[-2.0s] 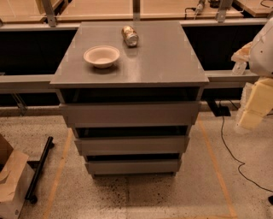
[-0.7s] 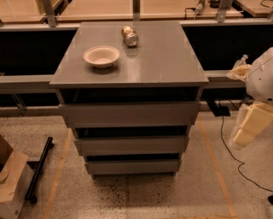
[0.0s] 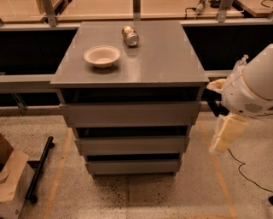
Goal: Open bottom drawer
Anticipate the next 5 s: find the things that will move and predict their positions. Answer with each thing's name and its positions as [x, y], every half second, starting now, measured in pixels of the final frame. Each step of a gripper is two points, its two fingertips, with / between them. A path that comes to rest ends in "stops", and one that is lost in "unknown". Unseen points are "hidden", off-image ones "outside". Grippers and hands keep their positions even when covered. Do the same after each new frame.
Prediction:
robot gripper with yellow fingers: [207, 86]/[214, 153] [195, 96]/[199, 156] [189, 100]/[191, 157] [187, 109]/[188, 164] [184, 119]/[186, 171] [182, 127]/[184, 177] [182, 134]/[183, 181] [177, 138]/[179, 182] [174, 142]/[176, 185] [171, 147]/[174, 189] [169, 152]/[171, 192]

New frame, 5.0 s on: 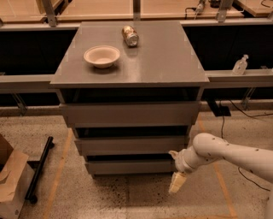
robot gripper with yellow fingers: [169, 152]/[171, 192] [169, 154]/[170, 192] [169, 155]/[168, 191] [168, 157]/[166, 191] [167, 158]/[164, 191] [166, 157]/[162, 189] [165, 155]/[161, 185] [164, 155]/[159, 181] [163, 157]/[159, 178] [162, 158]/[158, 174] [161, 161]/[158, 173]

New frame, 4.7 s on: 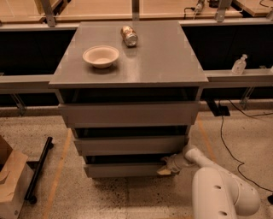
grey drawer: [132, 167] [132, 168] [133, 169] [133, 171] [134, 177] [134, 180] [134, 181] stops
robot gripper with yellow fingers: [161, 159]/[158, 172] [160, 161]/[158, 173] [159, 164]/[158, 174] [159, 165]/[157, 178] [167, 169]/[161, 196] [166, 170]/[160, 197] [166, 176]/[161, 201] [166, 181]/[162, 207] [167, 183]/[163, 208] [170, 182]/[166, 209] [176, 178]/[171, 208]

